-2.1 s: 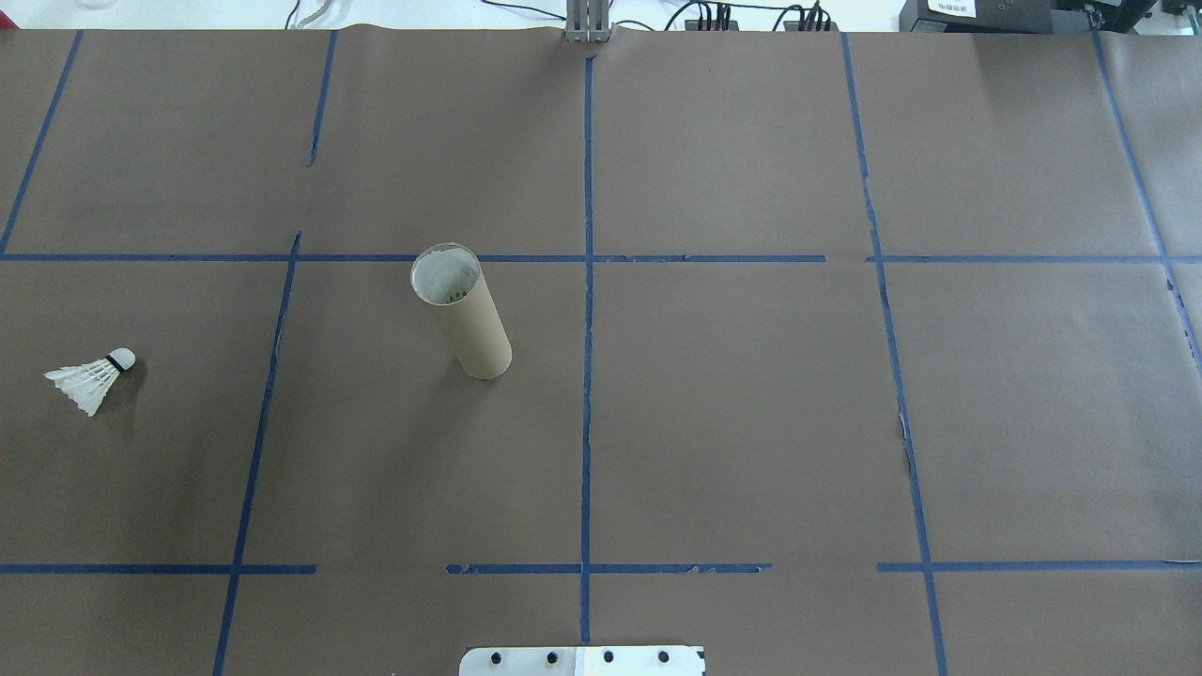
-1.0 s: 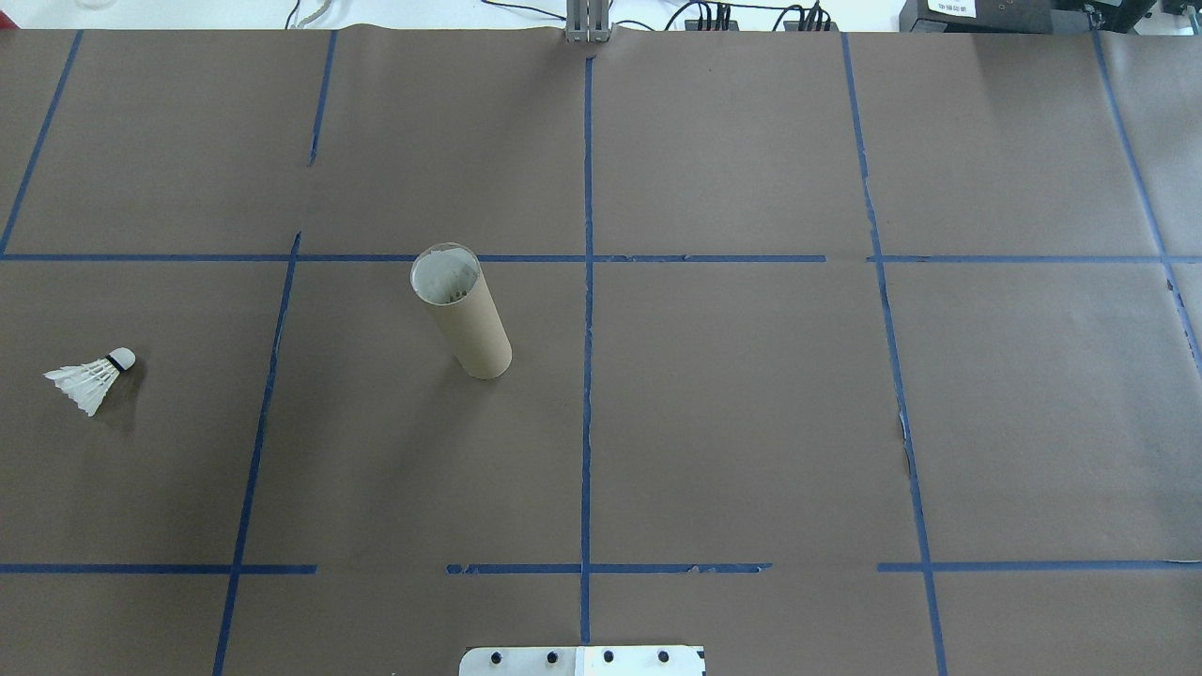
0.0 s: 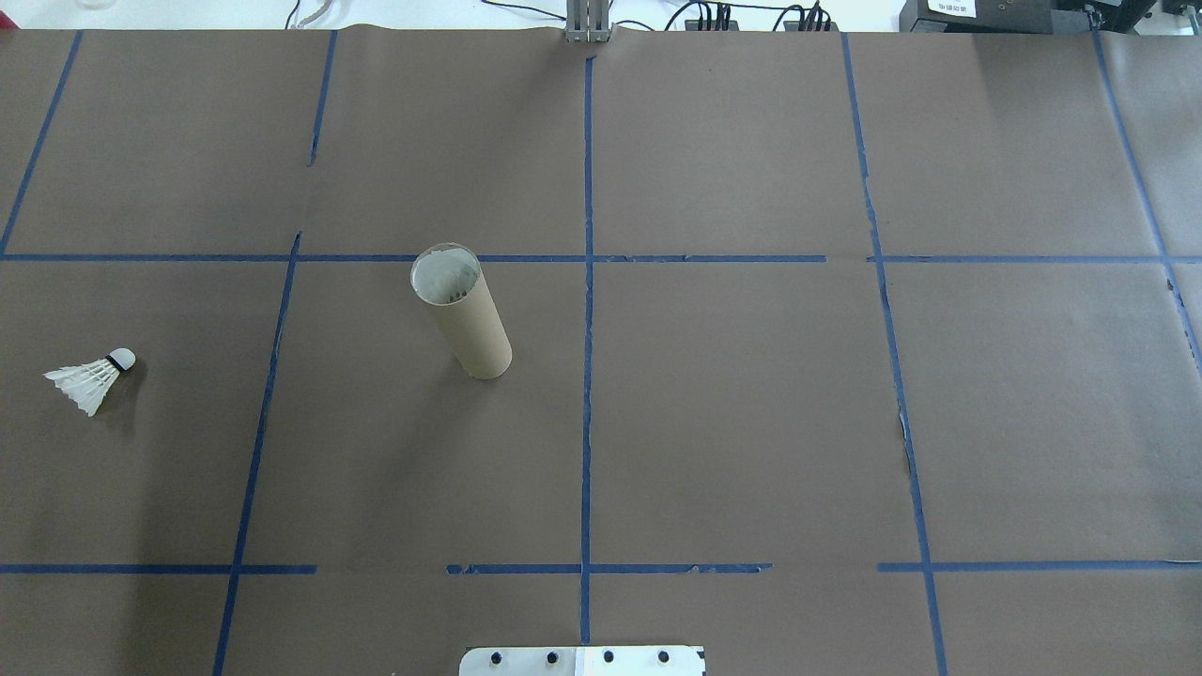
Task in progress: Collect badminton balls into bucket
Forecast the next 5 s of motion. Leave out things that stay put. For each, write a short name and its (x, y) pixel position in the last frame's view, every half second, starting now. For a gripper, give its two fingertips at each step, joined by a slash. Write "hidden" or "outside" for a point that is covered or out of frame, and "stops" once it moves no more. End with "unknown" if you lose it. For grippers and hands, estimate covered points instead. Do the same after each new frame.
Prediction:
white feather shuttlecock: (90, 381) (90, 381) (90, 381) (90, 381) (90, 381) (90, 381) (94, 381) (109, 387) (123, 394) (125, 378) (156, 336)
black robot gripper: outside outside outside (19, 366)/(0, 413) (58, 358)/(30, 404) (92, 355)/(62, 396) (109, 363)/(83, 388) (119, 378)/(107, 385) (132, 383)/(123, 388) (138, 365)/(128, 370) (177, 323)/(168, 328)

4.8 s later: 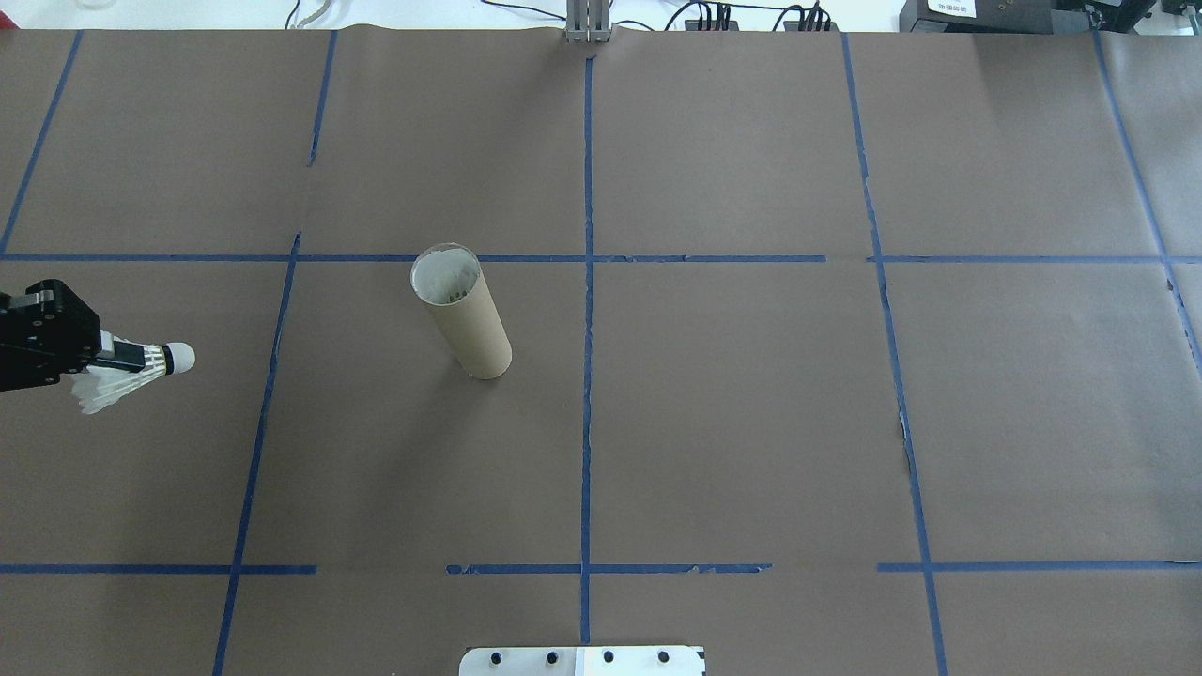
white feather shuttlecock: (128, 370) (188, 308) (259, 289) (340, 282) (384, 241) (412, 224) (433, 233) (443, 265) (443, 272) stops
black robot gripper: (145, 357)/(135, 362) (215, 295)/(205, 301) (301, 275)/(289, 280) (380, 281)/(368, 283) (417, 245)/(406, 247) (441, 230)/(429, 232) (457, 237)/(446, 239) (466, 272)/(454, 272) (473, 277)/(447, 269) (464, 259)/(426, 244) (393, 185)/(351, 164)

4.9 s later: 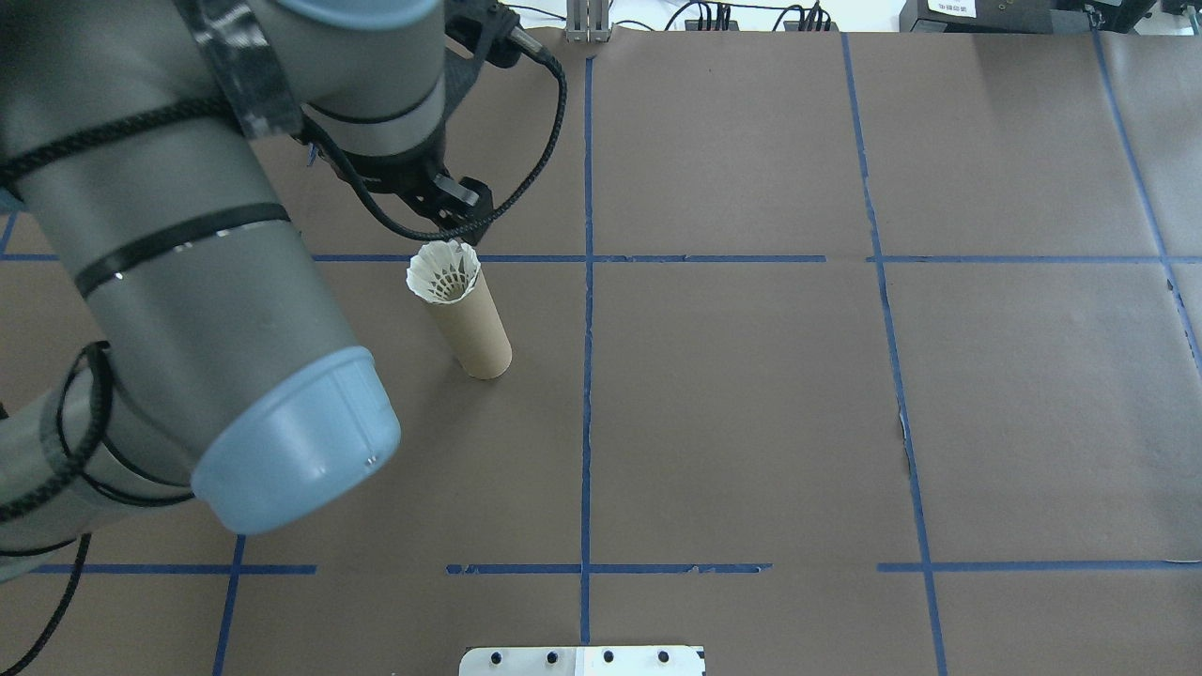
black robot gripper: (434, 210)/(391, 190) (239, 90)/(200, 66) outside outside outside outside outside outside outside outside outside

